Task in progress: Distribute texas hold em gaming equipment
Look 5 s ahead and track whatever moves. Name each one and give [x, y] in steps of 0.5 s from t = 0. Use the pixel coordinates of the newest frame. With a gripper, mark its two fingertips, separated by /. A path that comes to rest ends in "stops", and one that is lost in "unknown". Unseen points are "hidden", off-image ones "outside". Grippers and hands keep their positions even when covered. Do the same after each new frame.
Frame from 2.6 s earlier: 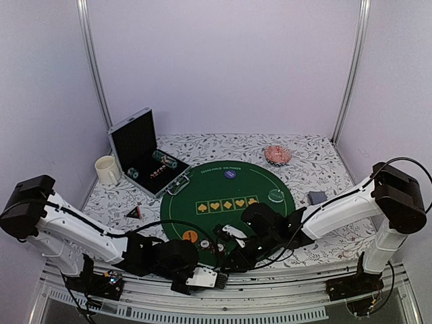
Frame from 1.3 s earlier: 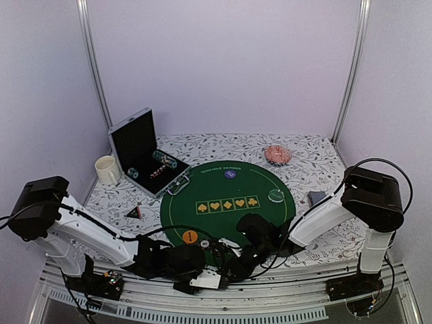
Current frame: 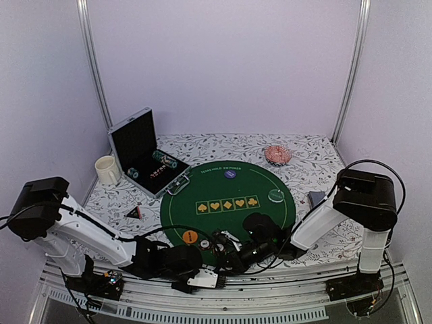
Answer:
white and blue poker chip stack: hidden [220, 267] [221, 233] [204, 228] [232, 237] [238, 252] stops
left gripper: [222, 266]/[221, 273] [203, 235]/[201, 246] [176, 187]/[168, 200] [162, 181]/[153, 196] [161, 182]/[152, 198] [161, 183]/[152, 199] [161, 182]/[152, 198] [168, 164]/[159, 178] [176, 149]/[166, 158] [176, 159]/[167, 166] [177, 161]/[169, 167]
right gripper: [218, 266]/[224, 274] [219, 263]/[224, 270] [221, 229]/[226, 235] [204, 223]/[208, 230] [232, 232]/[238, 238] [237, 247]/[243, 252] [236, 240]/[246, 244] [243, 218]/[255, 224] [252, 221]/[265, 228] [254, 224]/[267, 232] [252, 227]/[265, 234]

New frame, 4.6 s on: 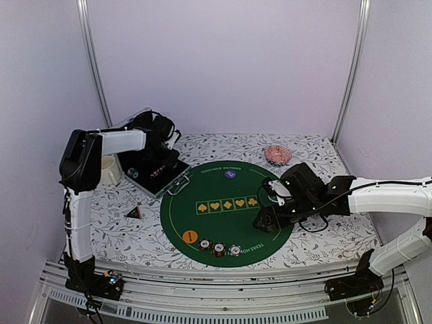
green poker chip stack: hidden hidden hidden hidden hidden hidden hidden hidden [204, 156] [219, 179] [225, 190]
left gripper: [176, 161]/[167, 167] [178, 161]/[170, 167] [179, 162]/[171, 168] [179, 163]/[171, 169] [179, 163]/[171, 169] [178, 162]/[171, 168] [176, 156]/[169, 163] [178, 139]/[173, 146] [208, 153]/[206, 161] [223, 174]/[220, 183] [228, 184]/[224, 194]
right gripper: [254, 225]/[267, 232] [252, 227]/[265, 234] [250, 230]/[264, 237] [250, 230]/[263, 237] [250, 230]/[263, 237] [250, 231]/[264, 237] [249, 226]/[263, 232] [251, 211]/[267, 220] [256, 177]/[278, 191] [235, 172]/[253, 181] [231, 181]/[244, 187]

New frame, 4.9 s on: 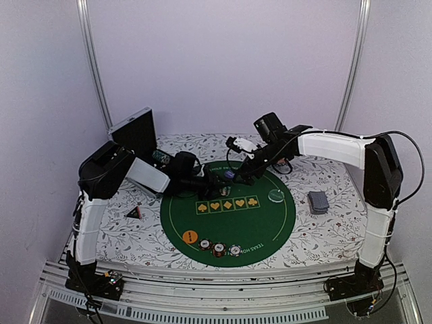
green poker chip stack: [225, 190] [224, 189] [224, 188] hidden hidden hidden hidden [237, 180] [248, 175] [251, 174] [253, 173]
left gripper: [228, 184]/[225, 194] [227, 183]/[223, 193] [226, 182]/[223, 193] [226, 182]/[222, 193] [225, 181]/[222, 192] [225, 180]/[222, 192] [226, 178]/[221, 192] [226, 174]/[218, 190] [227, 171]/[217, 186] [230, 170]/[222, 181] [231, 170]/[225, 178]
right gripper: [233, 179]/[247, 185] [227, 183]/[236, 191] [222, 183]/[230, 191] [221, 183]/[228, 192] [221, 184]/[227, 192] [222, 184]/[228, 192] [225, 184]/[231, 192] [235, 181]/[242, 189] [245, 177]/[252, 184] [247, 175]/[255, 182] [247, 173]/[256, 181]

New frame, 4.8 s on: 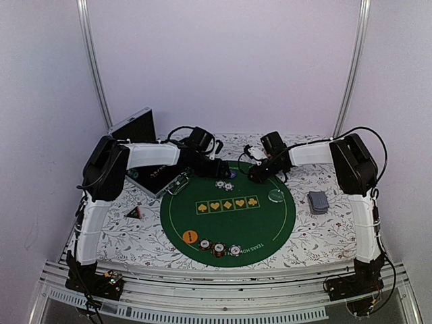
left gripper: [231, 170]/[225, 178] [230, 170]/[225, 178] [229, 171]/[224, 178] [217, 162]/[210, 170] [178, 178]/[168, 190] [165, 188]/[156, 200] [170, 189]/[160, 201] stops
right gripper: [248, 174]/[256, 182] [246, 172]/[255, 180] [244, 170]/[255, 178] [248, 158]/[261, 166] [262, 160]/[281, 173] [292, 181]/[304, 192] [316, 187]/[325, 192] [312, 197]/[327, 202] [310, 202]/[329, 206] [310, 205]/[330, 206] [309, 207]/[329, 206]

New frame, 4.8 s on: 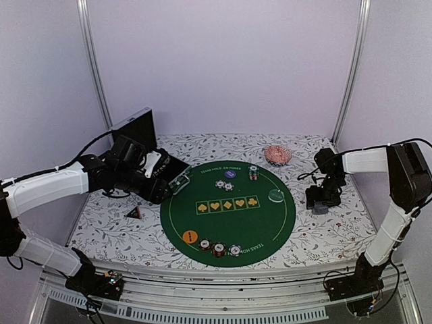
deck of blue-backed playing cards: [319, 203] [317, 204] [310, 203] [260, 193] [217, 203] [201, 210] stops
left gripper: [171, 192]/[160, 203] [171, 192]/[160, 203] [171, 191]/[160, 203] [175, 190]/[162, 200] [182, 193]/[169, 202] [188, 197]/[177, 205] [191, 200]/[182, 208] [193, 202]/[187, 210] stops
right gripper: [308, 207]/[329, 206] [309, 208]/[327, 206] [302, 207]/[319, 205] [256, 196]/[267, 202] [215, 203]/[222, 214] [200, 208]/[207, 219] stops

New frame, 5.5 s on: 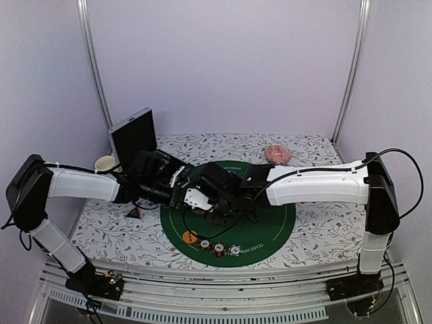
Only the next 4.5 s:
right gripper: [200, 207]/[207, 218] [201, 210]/[208, 221] [207, 210]/[209, 222] [211, 204]/[213, 212] [210, 202]/[214, 206] [211, 205]/[214, 209] [209, 208]/[211, 213] [204, 213]/[204, 222] [207, 216]/[209, 229] [214, 216]/[216, 229]

